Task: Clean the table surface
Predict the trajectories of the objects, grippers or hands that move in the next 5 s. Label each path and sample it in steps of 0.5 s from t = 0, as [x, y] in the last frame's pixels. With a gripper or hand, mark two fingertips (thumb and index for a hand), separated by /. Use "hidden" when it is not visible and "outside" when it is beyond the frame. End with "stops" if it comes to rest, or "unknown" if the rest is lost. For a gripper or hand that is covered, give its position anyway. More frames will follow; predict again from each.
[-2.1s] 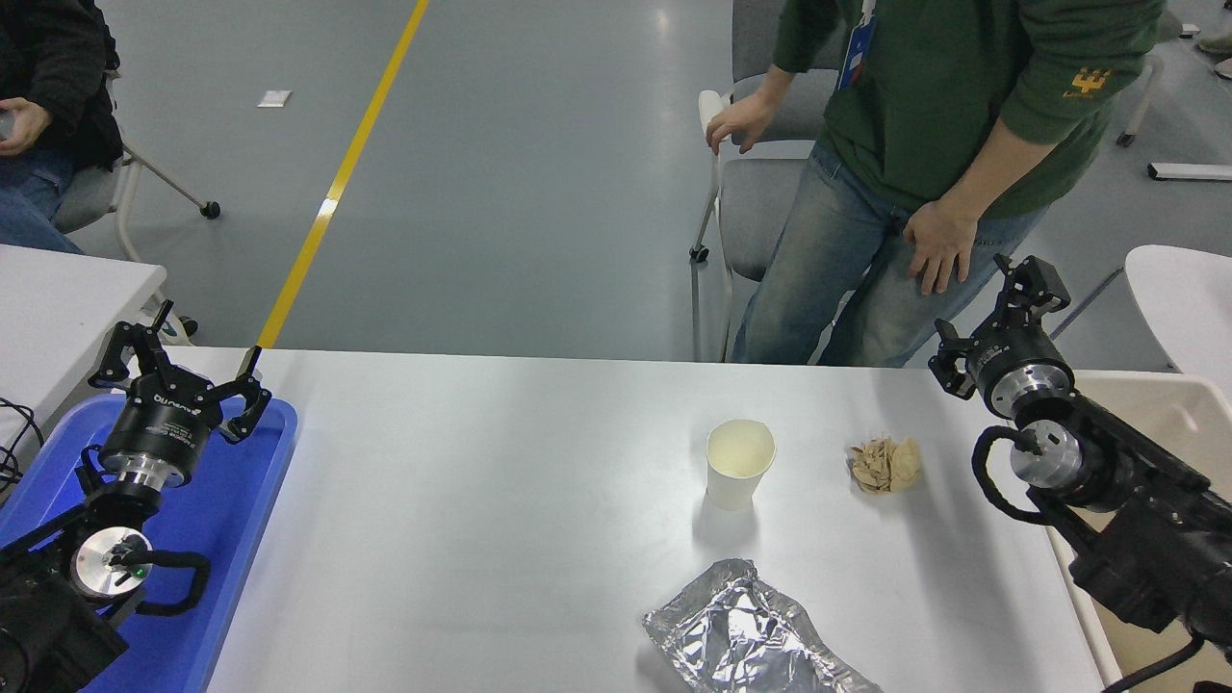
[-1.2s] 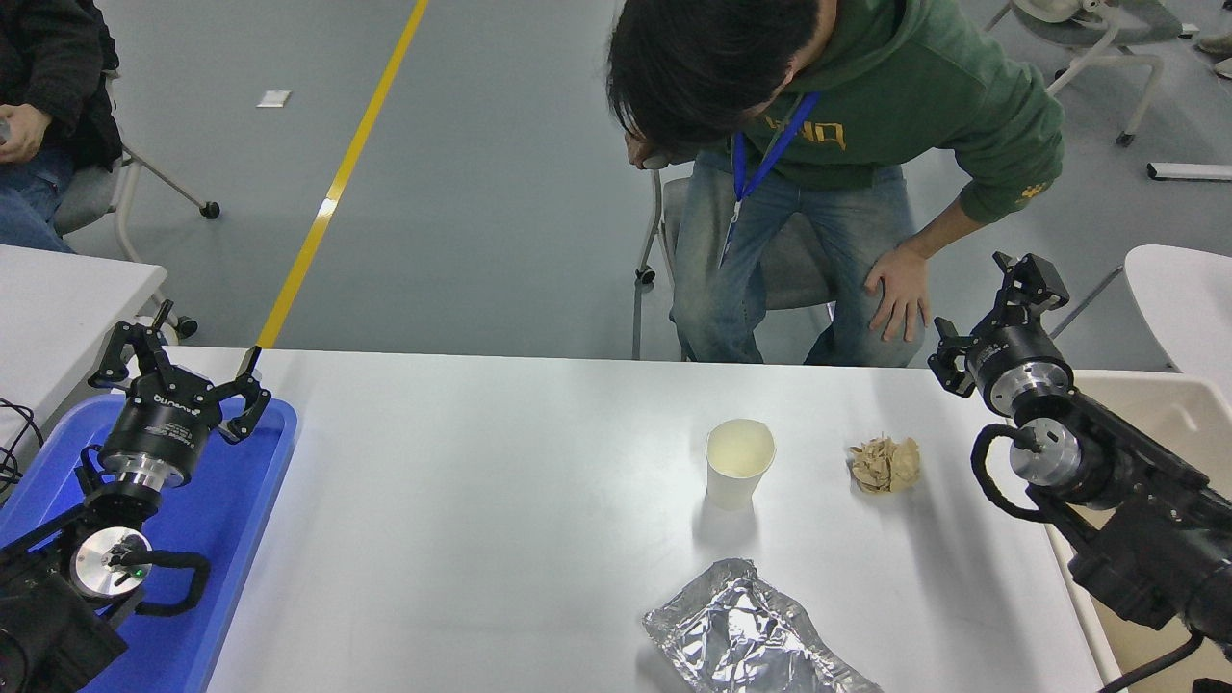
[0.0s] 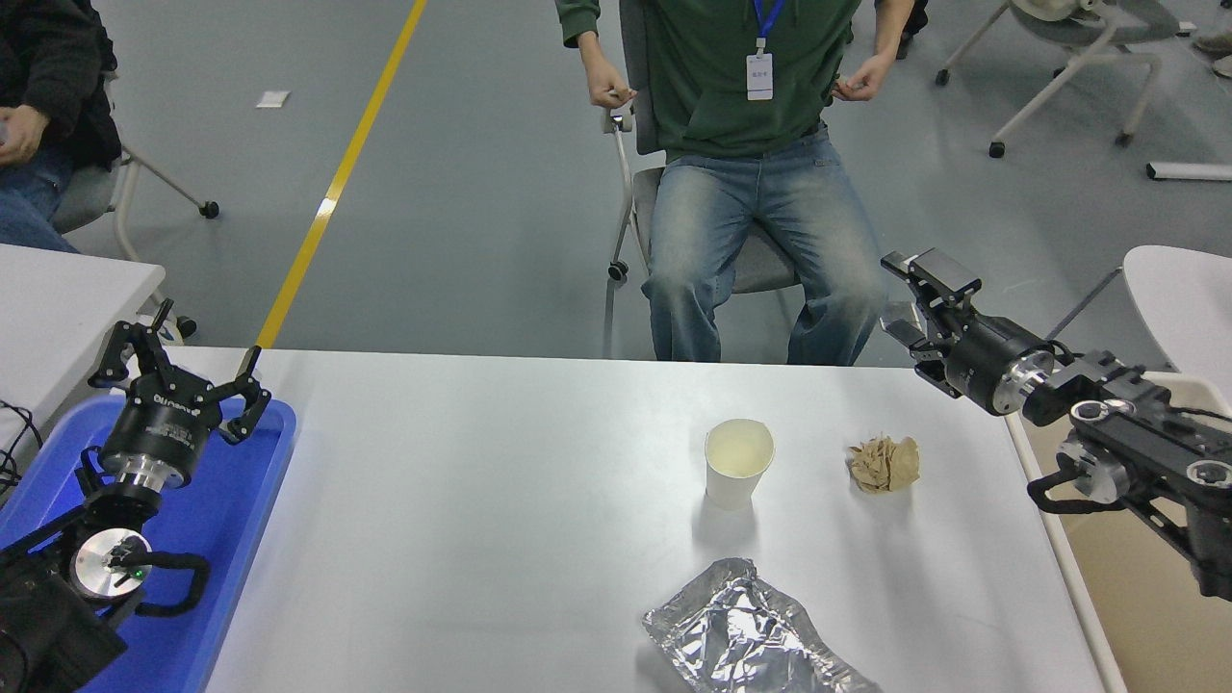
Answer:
white paper cup: [737, 464] [737, 464] [737, 464] [737, 464] [737, 464] [737, 464] [720, 473] [725, 448] [832, 421] [1024, 373] [1104, 373]
left hand: [633, 96]/[614, 106] [622, 140]/[608, 154] [614, 139]/[595, 155] [624, 164]/[601, 179] [628, 177]/[606, 193] [628, 170]/[612, 183] [629, 65]/[612, 79] [629, 67]/[612, 81] [628, 75]/[612, 88] [632, 192]/[621, 205] [700, 236]/[690, 250]
right hand: [839, 83]/[837, 94] [837, 121]/[841, 136] [826, 111]/[828, 120] [851, 152]/[857, 168] [853, 167]/[868, 185] [858, 172]/[866, 187] [851, 69]/[855, 87] [849, 71]/[857, 89] [850, 90]/[859, 107] [826, 198]/[833, 220] [743, 244]/[742, 272]
robot's right gripper: [875, 259]/[884, 318] [737, 391]/[788, 404] [712, 454]/[769, 443] [720, 445]/[779, 432] [722, 458]/[783, 446] [735, 466]/[752, 462] [736, 472]/[736, 472] [738, 445]/[738, 445] [851, 416]/[851, 416] [1027, 372]/[1027, 372] [1110, 365]/[1110, 365]

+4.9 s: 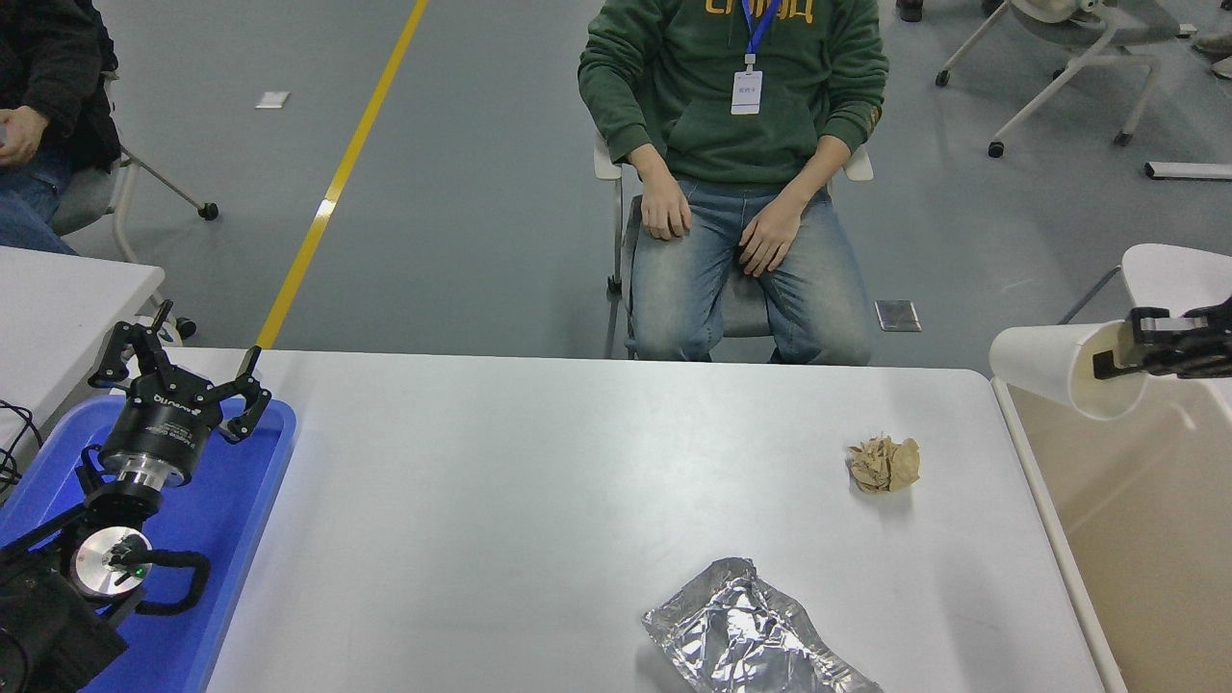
white paper cup: [1070, 368] [1209, 389] hidden [1199, 526] [1159, 554] [1142, 552] hidden hidden hidden hidden hidden
left hand: [689, 223]/[680, 235] [733, 275]/[721, 296] [735, 313]/[722, 330] [733, 347]/[722, 362] stops
right hand: [743, 239]/[743, 266] [741, 262]/[739, 290] [741, 296]/[739, 323] [737, 329]/[737, 356] stops
robot's right gripper: [1082, 366]/[1082, 366] outside outside [1229, 542]/[1229, 542] [1188, 569]/[1188, 569] [1168, 520]/[1229, 590] outside [1182, 323]/[1176, 403] [987, 269]/[961, 346] [875, 298]/[829, 362] [868, 311]/[819, 371]

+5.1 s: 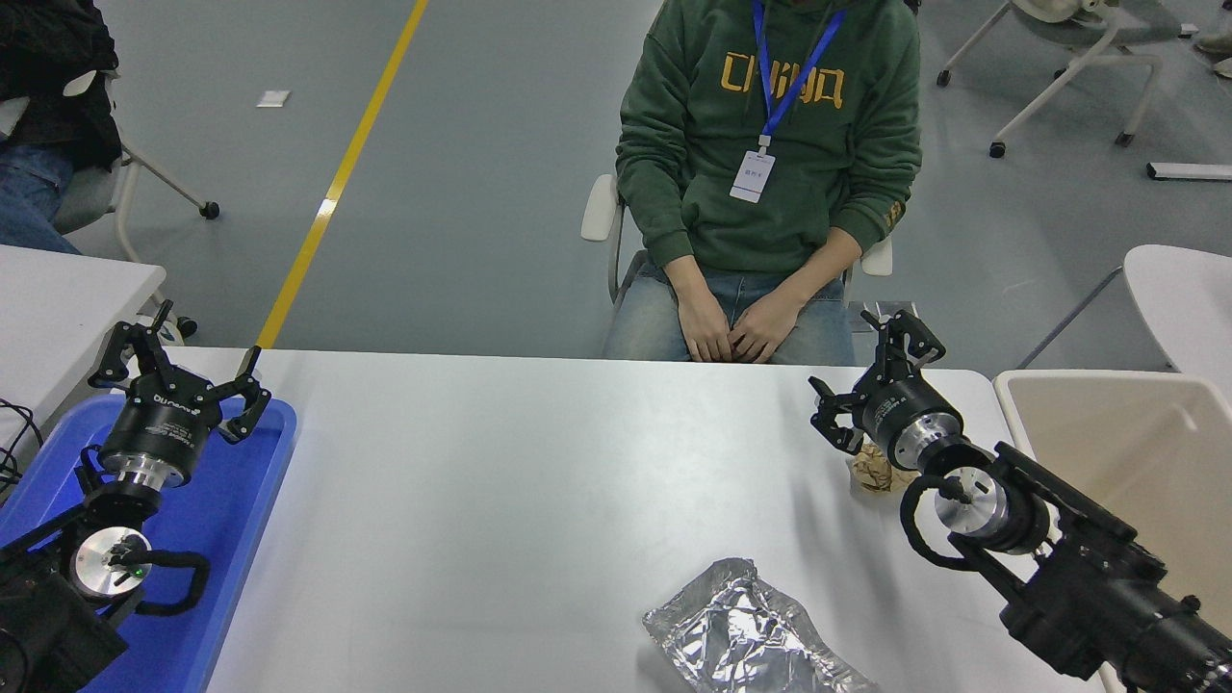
robot's right gripper: [868, 311]/[818, 371] [881, 293]/[857, 362] [944, 302]/[954, 369] [1023, 427]/[1066, 481] [1076, 587]/[1142, 644] outside outside outside outside outside outside

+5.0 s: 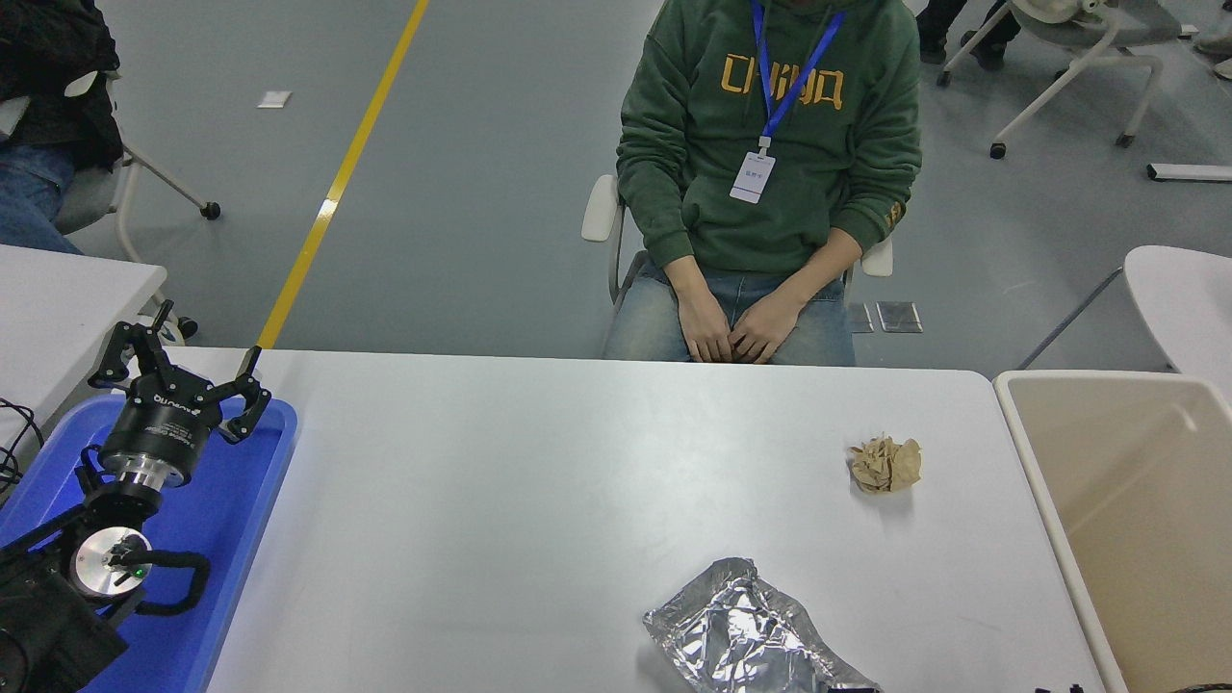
silver foil bag: [755, 645] [745, 672] [764, 660] [861, 638] [1019, 590] [1109, 509] [1164, 425] [1205, 396] [1201, 428] [1175, 466] [1149, 493]
left hand: [730, 348]/[720, 364] [730, 348]/[720, 364] [734, 349]/[724, 365] [737, 355]/[725, 371] [688, 366]/[672, 383] [614, 367]/[592, 385] [688, 325]/[672, 343] outside outside outside outside
right hand: [733, 337]/[735, 358] [733, 337]/[735, 358] [719, 301]/[714, 319] [677, 181]/[647, 189] [685, 153]/[659, 165] [668, 138]/[667, 169] [668, 107]/[649, 118] [695, 93]/[680, 90] [704, 89]/[696, 79] [700, 83]/[689, 74] [699, 79]/[687, 69]
robot's right gripper: outside outside outside outside [1140, 674]/[1140, 674] [1220, 571]/[1220, 571] outside outside outside outside [1198, 558]/[1210, 585]

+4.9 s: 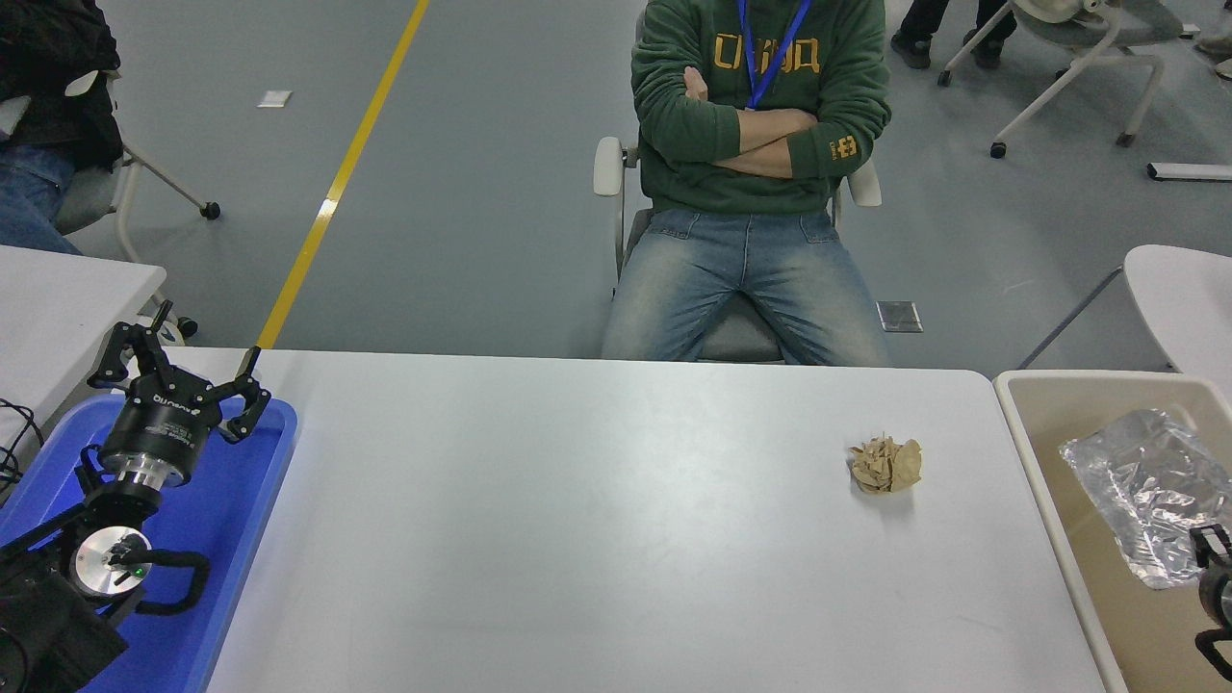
right hand: [699, 79]/[687, 69] [699, 77]/[687, 67] [697, 83]/[685, 73] [690, 111]/[679, 101] [684, 123]/[672, 114] [686, 117]/[674, 108] [691, 109]/[678, 100] [692, 98]/[682, 88] [697, 86]/[685, 76] [694, 88]/[682, 79] [687, 100]/[676, 91]
robot's right gripper: [1210, 570]/[1210, 570] [1182, 532]/[1214, 611] [1227, 474]/outside [1118, 353]/[1107, 431] [940, 303]/[908, 374] [883, 292]/[833, 352] [863, 301]/[818, 363] [833, 299]/[837, 367] [837, 380]/[893, 404] [838, 442]/[901, 438] [826, 455]/[889, 444]

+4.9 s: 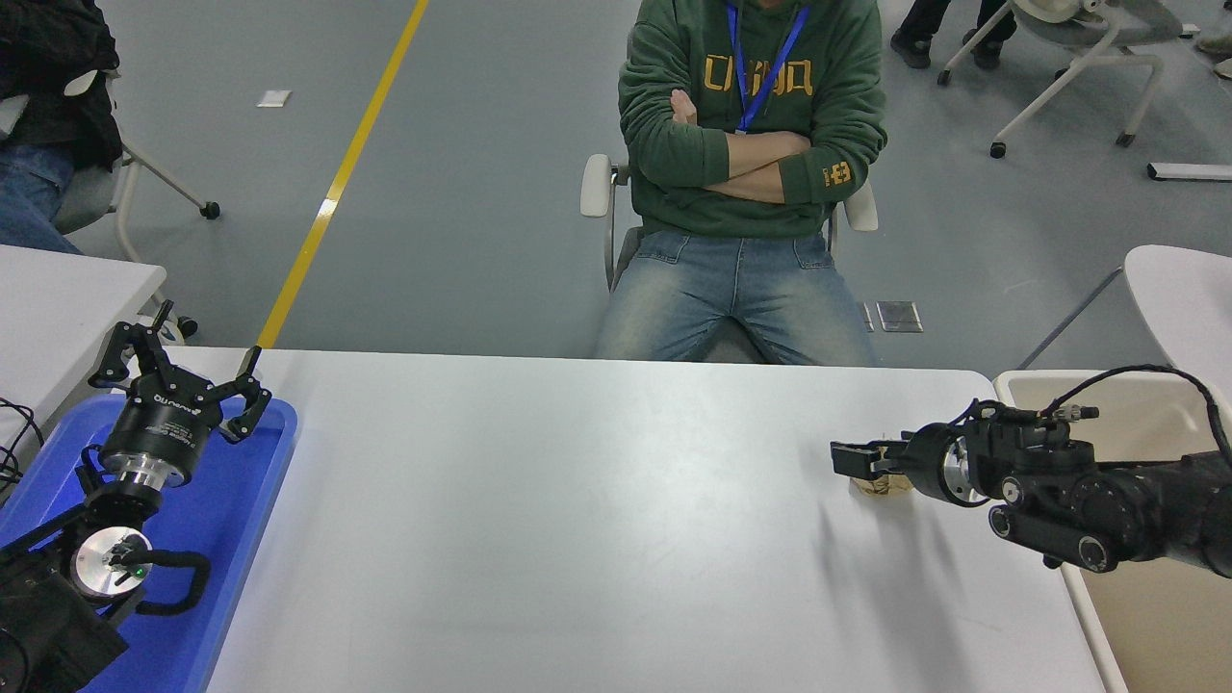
crumpled brown paper ball: [884, 464] [886, 468] [891, 464] [890, 465] [885, 469] [913, 444] [1033, 411] [1169, 378] [1225, 373] [1226, 436] [1194, 494]
right hand: [687, 100]/[676, 91] [687, 100]/[676, 91] [691, 91]/[681, 81] [695, 86]/[684, 76] stops
robot's right gripper: [828, 451]/[892, 441] [834, 472]/[897, 456] [849, 485]/[907, 467] [857, 472]/[885, 465] [868, 474]/[868, 474] [907, 438]/[907, 438] [1035, 405]/[1035, 405] [1158, 365]/[1158, 365] outside outside [1215, 486]/[1215, 486]

